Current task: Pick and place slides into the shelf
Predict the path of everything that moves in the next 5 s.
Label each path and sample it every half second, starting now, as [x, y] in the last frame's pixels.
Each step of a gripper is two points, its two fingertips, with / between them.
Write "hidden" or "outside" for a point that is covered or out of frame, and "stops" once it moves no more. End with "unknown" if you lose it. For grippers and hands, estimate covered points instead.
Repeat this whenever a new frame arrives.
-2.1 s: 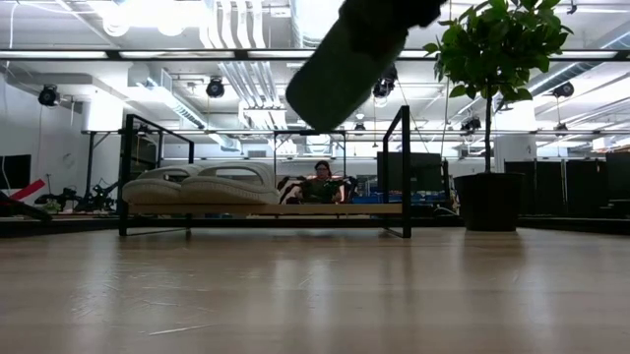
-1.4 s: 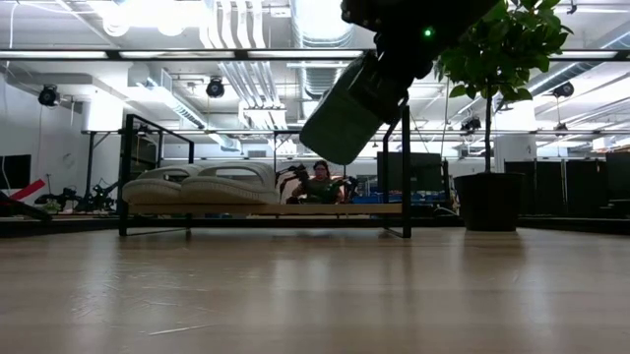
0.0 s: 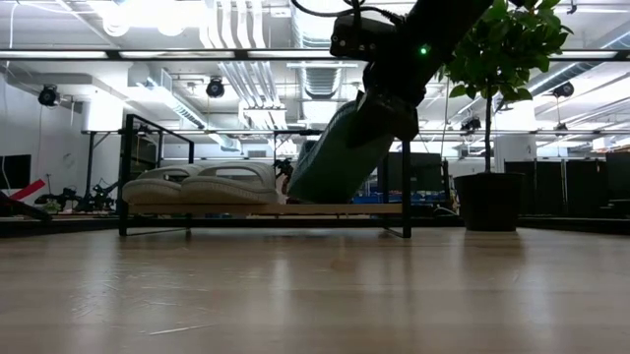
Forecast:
green slide sandal: [342, 154] [342, 167] [342, 179] [343, 182] [343, 182] [344, 182] [343, 183] [342, 183] [342, 183] [342, 181] [344, 173]
robot's right gripper: [349, 145]/[352, 136] [349, 173]/[352, 161] [354, 180]/[355, 171] [357, 181]/[356, 175] [322, 135]/[323, 134] [332, 139]/[326, 120] [336, 185]/[329, 166] [333, 184]/[328, 166] [328, 173]/[326, 155] [329, 169]/[328, 162] [335, 153]/[335, 153]

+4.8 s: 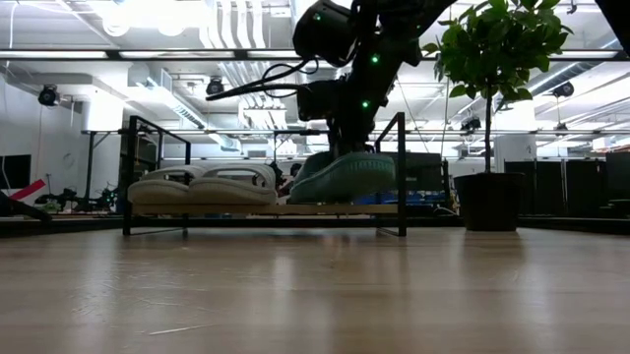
green slide sandal: [343, 177] [346, 167] [351, 171] [356, 186] stops
robot's right gripper: [331, 162]/[331, 162] [340, 140]/[340, 139] [351, 157]/[351, 157] [354, 170]/[354, 170] [355, 176]/[355, 175] [356, 177]/[356, 164] [356, 159]/[359, 148] [344, 111]/[349, 109] [366, 26]/[365, 34] outside outside

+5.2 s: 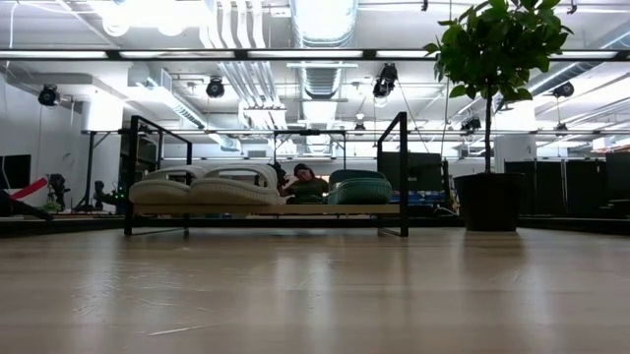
robot's right gripper: outside outside outside outside outside outside outside [386, 2]/[381, 5] [386, 4]/[382, 6] [386, 4]/[382, 7] [388, 9]/[384, 12]

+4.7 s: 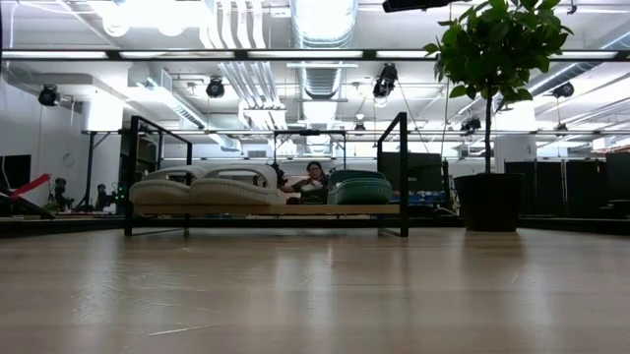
green slide sandal: hidden [51, 123] [47, 176] [43, 229] [41, 264] [31, 270] [25, 267] [25, 284] hidden hidden hidden
robot's right gripper: [388, 8]/[384, 11] [387, 8]/[384, 11] [385, 8]/[381, 10] [385, 9]/[381, 11] [385, 9]/[382, 11] [385, 9]/[382, 11] [387, 12]/[383, 14] [387, 12]/[383, 14] [383, 3]/[381, 8] outside outside

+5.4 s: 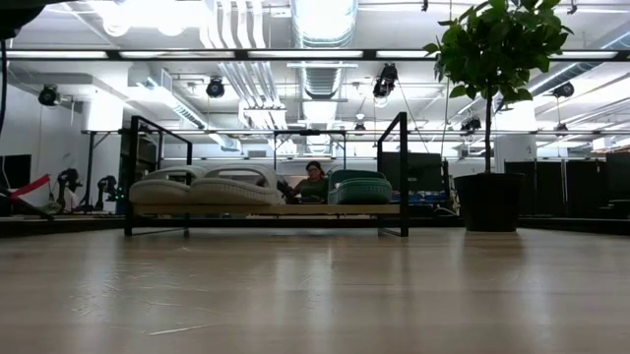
green slide sandal: hidden hidden [143, 4] [169, 12] [187, 4] [177, 1] [191, 0] [199, 0] [200, 0] [189, 1] [272, 19]
robot's right gripper: outside outside outside [306, 5]/outside [332, 32]/outside [314, 4]/outside [315, 12]/outside [317, 16]/outside [315, 8]/outside outside [332, 11]/[329, 3]

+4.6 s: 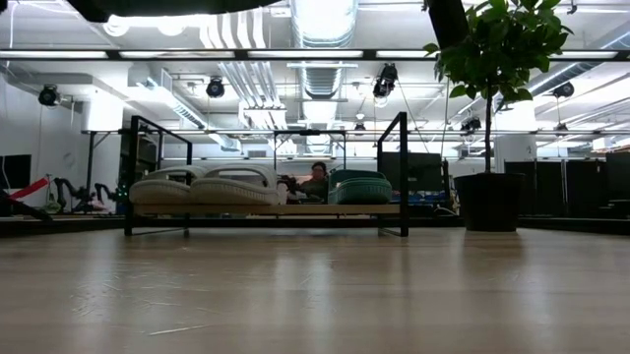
green slide sandal: [187, 1] [293, 24] [301, 31] [313, 69] [298, 113] [306, 139] [313, 161] [311, 166] [306, 175] stops
robot's right gripper: outside [341, 16]/[338, 8] outside [314, 45]/[319, 44] [287, 102]/[292, 99] [296, 134]/[300, 131] [307, 150]/[310, 147] [303, 157]/[307, 155] [287, 176]/[301, 168] [268, 182]/[289, 172] [260, 180]/[287, 167]

